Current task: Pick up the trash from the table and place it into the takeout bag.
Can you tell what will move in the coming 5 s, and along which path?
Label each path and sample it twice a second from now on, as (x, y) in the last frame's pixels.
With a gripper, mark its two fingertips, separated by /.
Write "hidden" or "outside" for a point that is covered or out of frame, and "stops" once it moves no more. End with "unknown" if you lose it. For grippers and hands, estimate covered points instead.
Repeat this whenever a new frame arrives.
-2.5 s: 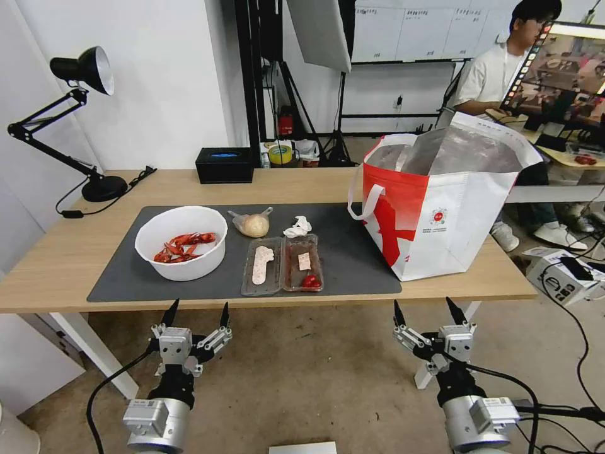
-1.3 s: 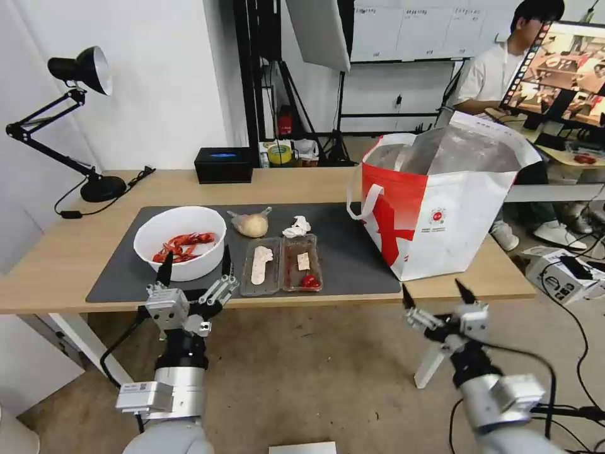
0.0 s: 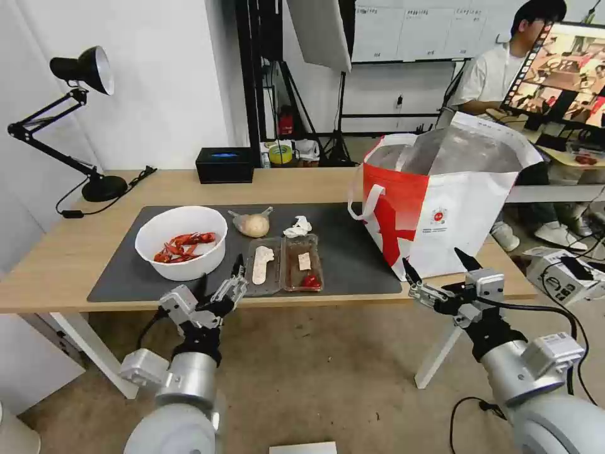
clear plastic clamshell food container: (283, 266) (283, 266) (283, 266) (283, 266) (283, 266) (283, 266) (283, 265) (285, 263) (292, 260) (299, 258) (302, 261)
robot's left gripper: (210, 281)/(243, 257) (242, 303)/(259, 268) (255, 310)/(276, 277) (264, 303)/(286, 273) (273, 298)/(295, 269) (274, 298)/(295, 269) (272, 296)/(292, 266) (268, 289)/(285, 258) (263, 269)/(276, 238) (285, 259)/(299, 228) (305, 263)/(326, 236)
robot's right gripper: (456, 252)/(405, 262) (457, 255)/(405, 264) (459, 258)/(407, 267) (460, 264)/(407, 274) (466, 266)/(413, 274) (467, 268)/(415, 276) (467, 268)/(415, 276) (467, 271)/(414, 278) (467, 271)/(414, 279) (471, 271)/(416, 279) (476, 273)/(419, 281)

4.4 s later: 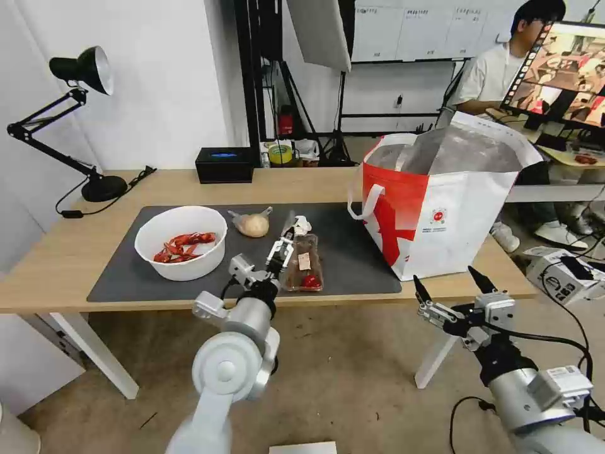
robot's left gripper: (277, 260)/(290, 229) (305, 265)/(325, 237) (293, 250)/(320, 237) (303, 243)/(316, 249) (311, 268)/(311, 268) (328, 267)/(328, 268) (312, 257)/(312, 257) (297, 258)/(297, 258) (297, 263)/(298, 263) (295, 260)/(295, 260) (298, 264)/(298, 264)
robot's right gripper: (469, 271)/(415, 279) (476, 272)/(419, 280) (476, 271)/(419, 279) (457, 268)/(410, 270) (430, 255)/(395, 249) (414, 262)/(384, 251) (400, 266)/(372, 255) (386, 259)/(360, 248) (357, 251)/(332, 240) (341, 257)/(315, 245) (329, 252)/(303, 238)

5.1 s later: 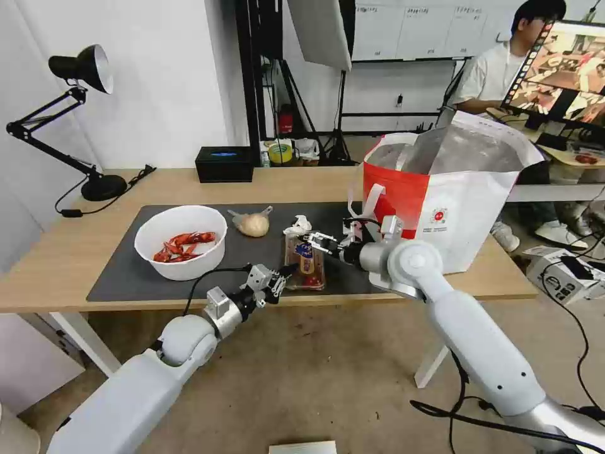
clear plastic clamshell food container: (305, 261) (305, 261) (305, 261) (305, 261) (304, 261) (300, 261) (297, 262) (301, 254) (316, 234) (371, 169) (428, 136)
robot's left gripper: (298, 265)/(298, 265) (297, 267)/(298, 267) (298, 268)/(298, 268) (297, 267)/(298, 267) (297, 267)/(297, 267) (298, 266)/(298, 266) (293, 264)/(293, 264) (275, 260)/(275, 260) (243, 268)/(253, 274) (218, 268)/(248, 283) (220, 272)/(256, 289)
robot's right gripper: (327, 252)/(301, 238) (320, 258)/(292, 245) (318, 260)/(290, 246) (316, 262)/(287, 249) (313, 259)/(283, 247) (309, 261)/(283, 251) (303, 260)/(293, 256) (298, 258)/(298, 257) (309, 233)/(309, 233) (388, 141)/(388, 140) (461, 103)/(460, 103)

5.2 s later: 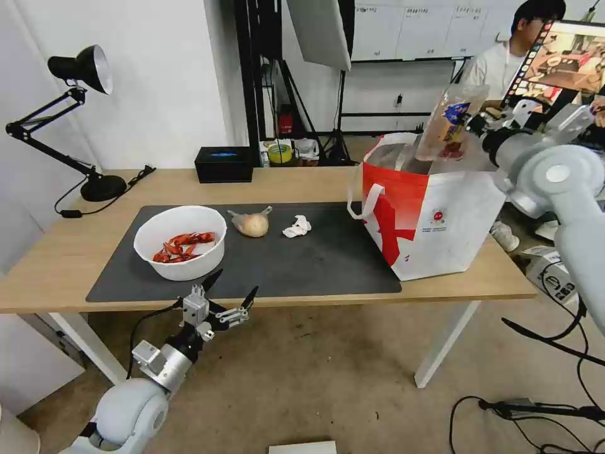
clear plastic clamshell food container: (451, 123) (436, 145) (426, 159) hidden hidden hidden hidden hidden hidden hidden hidden
robot's left gripper: (221, 271)/(257, 289) (222, 272)/(259, 289) (223, 269)/(259, 287) (222, 267)/(258, 284) (205, 260)/(243, 274) (184, 259)/(223, 271) (173, 279)/(212, 289) (167, 287)/(206, 297) (167, 289)/(206, 298) (167, 288)/(206, 297) (162, 285)/(202, 294)
robot's right gripper: (463, 114)/(463, 114) (441, 143)/(441, 143) (444, 158)/(437, 150) (453, 165)/(430, 144) (455, 126)/(422, 115) (433, 179)/(394, 190) (434, 248)/(394, 259) (422, 275)/(385, 283) (417, 275)/(381, 283) (386, 270)/(351, 281) (338, 240)/(305, 251)

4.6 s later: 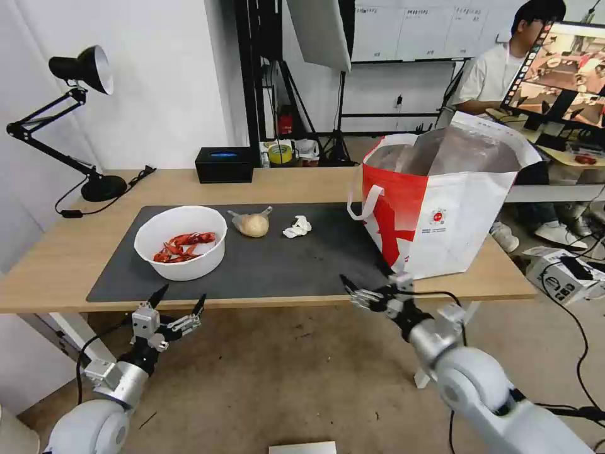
crumpled white tissue: (298, 227) (298, 227) (298, 227) (298, 227) (298, 227) (296, 227) (295, 228) (295, 215) (352, 158) (416, 136) (433, 149)
robot's right gripper: (374, 265)/(340, 276) (331, 235)/(298, 246) (314, 211)/(282, 217) (314, 217)/(283, 222) (310, 220)/(279, 224) (306, 223)/(280, 226) (304, 227)/(294, 228) (293, 210)/(293, 210) (349, 138)/(349, 138) (430, 121)/(430, 121) (438, 147)/(438, 147)

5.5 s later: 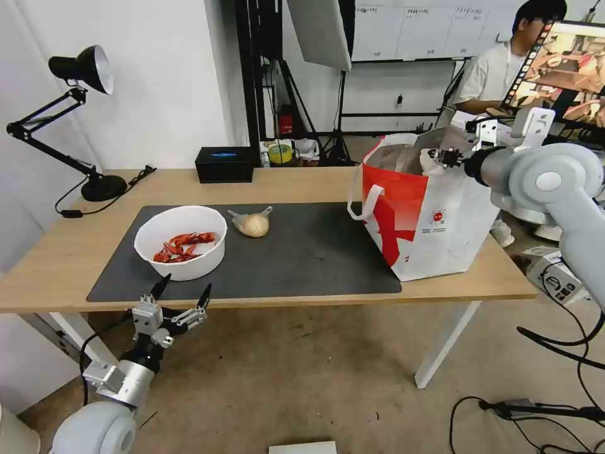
robot's left gripper: (169, 277)/(211, 286) (168, 273)/(210, 282) (167, 269)/(210, 278) (157, 274)/(201, 281) (157, 285)/(201, 292) (157, 297)/(201, 305) (156, 299)/(199, 307) (160, 292)/(202, 301) (157, 292)/(199, 300) (150, 295)/(193, 301) (147, 296)/(190, 302)
robot's right gripper: (446, 154)/(431, 152) (458, 155)/(420, 150) (446, 127)/(404, 129) (402, 196)/(361, 210) (397, 275)/(357, 285) (395, 295)/(355, 304) (395, 294)/(356, 303) (385, 266)/(347, 275) (338, 231)/(305, 240) (296, 208)/(265, 214) (270, 203)/(238, 208)

